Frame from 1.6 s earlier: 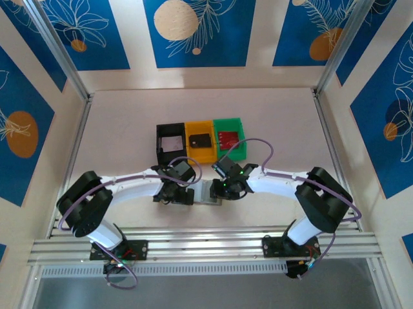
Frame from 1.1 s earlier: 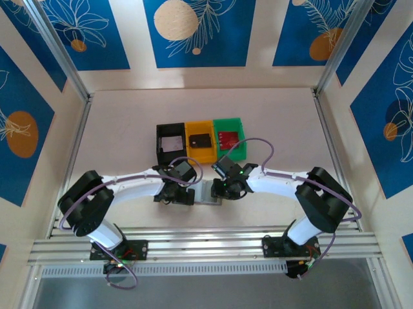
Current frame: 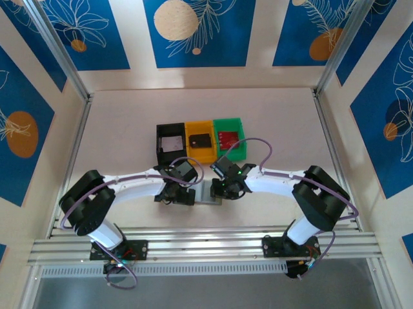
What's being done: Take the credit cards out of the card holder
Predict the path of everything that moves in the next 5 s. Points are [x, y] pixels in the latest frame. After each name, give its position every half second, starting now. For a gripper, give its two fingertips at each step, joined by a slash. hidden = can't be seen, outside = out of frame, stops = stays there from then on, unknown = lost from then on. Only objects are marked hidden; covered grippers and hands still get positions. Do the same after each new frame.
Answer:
robot's left gripper: [166, 198]/[189, 201] [166, 199]/[189, 201] [166, 198]/[189, 201] [164, 198]/[187, 201] [156, 193]/[180, 196] [151, 191]/[176, 192] [149, 191]/[174, 192] [149, 190]/[174, 191] [156, 196]/[180, 197] [160, 198]/[184, 199] [163, 200]/[186, 200]
robot's right gripper: [214, 194]/[218, 194] [213, 193]/[216, 193] [212, 193]/[215, 193] [208, 193]/[212, 193] [202, 190]/[206, 190] [196, 191]/[201, 191] [193, 192]/[198, 192] [191, 192]/[196, 192] [201, 190]/[206, 190] stops

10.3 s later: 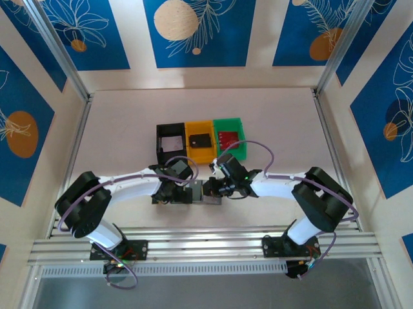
black credit card: [197, 190] [197, 191] [197, 190] [196, 190] [197, 190] [199, 189] [204, 189] [212, 189] [210, 189] [208, 189] [205, 194]
robot's left gripper: [163, 200]/[186, 200] [163, 200]/[186, 200] [163, 201]/[186, 201] [163, 201]/[186, 201] [163, 201]/[186, 201] [163, 201]/[186, 201] [163, 200]/[186, 200] [163, 199]/[186, 200] [168, 184]/[190, 185] [184, 188]/[200, 189] [193, 183]/[204, 183]
robot's right gripper: [203, 191]/[204, 191] [202, 192]/[205, 192] [202, 192]/[204, 193] [201, 192]/[202, 192] [202, 191]/[202, 191] [205, 190]/[205, 190] [210, 190]/[210, 190] [217, 191]/[218, 191] [219, 188]/[219, 188] [216, 192]/[216, 192] [213, 197]/[213, 197]

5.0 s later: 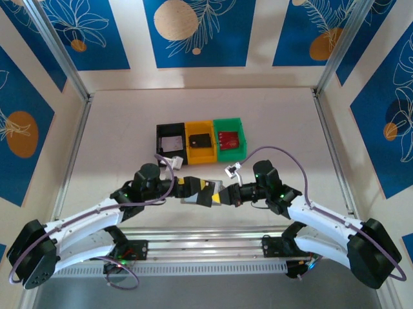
black credit card: [205, 194] [202, 195] [201, 194] [196, 191] [188, 186] [183, 185] [182, 184] [181, 184] [186, 182] [193, 178] [198, 187]
robot's left gripper: [193, 183]/[204, 183] [198, 184]/[205, 184] [200, 185]/[203, 185] [200, 184]/[200, 184] [184, 177]/[184, 176] [179, 177]/[179, 177] [178, 177]/[178, 177] [177, 176]/[177, 176] [175, 176]/[177, 174] [170, 181]/[175, 177] [180, 185]/[188, 184]
robot's right gripper: [213, 197]/[213, 197] [210, 198]/[210, 198] [208, 198]/[208, 198] [207, 196]/[207, 196] [202, 200]/[207, 199] [189, 198]/[196, 198] [182, 192]/[187, 192] [183, 190]/[185, 190] [182, 189]/[182, 189] [192, 181]/[192, 181] [207, 196]/[207, 196]

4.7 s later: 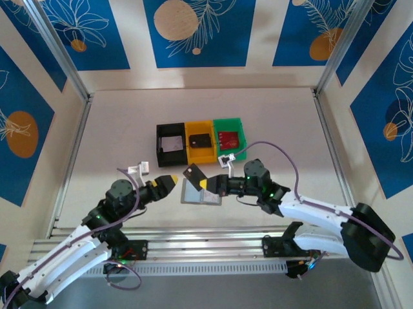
black credit card: [196, 177] [199, 193] [200, 202] [198, 201] [197, 197] [193, 179] [193, 151] [198, 143] [201, 142] stops
robot's left gripper: [169, 181]/[177, 177] [186, 189]/[192, 188] [190, 192]/[192, 192] [192, 194]/[193, 195] [192, 194]/[192, 194] [187, 176]/[187, 176] [190, 148]/[190, 148] [195, 139]/[195, 139] [198, 138]/[198, 138] stops
robot's right gripper: [201, 183]/[201, 183] [207, 202]/[207, 202] [207, 204]/[207, 204] [207, 203]/[207, 203] [208, 198]/[209, 198] [224, 178]/[230, 176] [230, 179]/[239, 175] [229, 181]/[239, 177] stops

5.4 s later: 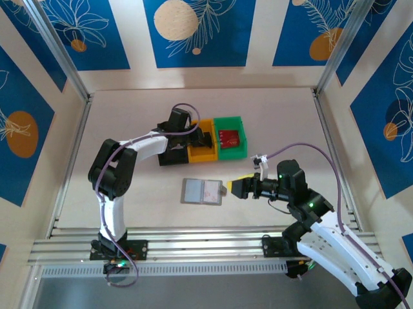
black credit card: [203, 141] [201, 141] [199, 142] [196, 142] stops
black, yellow and green bin set: [203, 140] [200, 140] [196, 141] stops
robot's left gripper: [200, 136]/[201, 135] [198, 136]/[200, 135] [194, 138]/[198, 137] [190, 136]/[196, 134] [187, 129]/[193, 127] [184, 135]/[192, 134] [193, 174]/[201, 173] [198, 183]/[206, 181] [200, 188]/[208, 186] [201, 191]/[208, 189] [201, 193]/[207, 191]
robot's right gripper: [228, 183]/[238, 179] [228, 183]/[238, 179] [228, 183]/[238, 179] [228, 184]/[237, 179] [228, 184]/[237, 179] [226, 185]/[237, 182] [224, 186]/[236, 187] [221, 188]/[232, 190] [216, 191]/[227, 193] [215, 192]/[223, 194] [216, 195]/[221, 196]

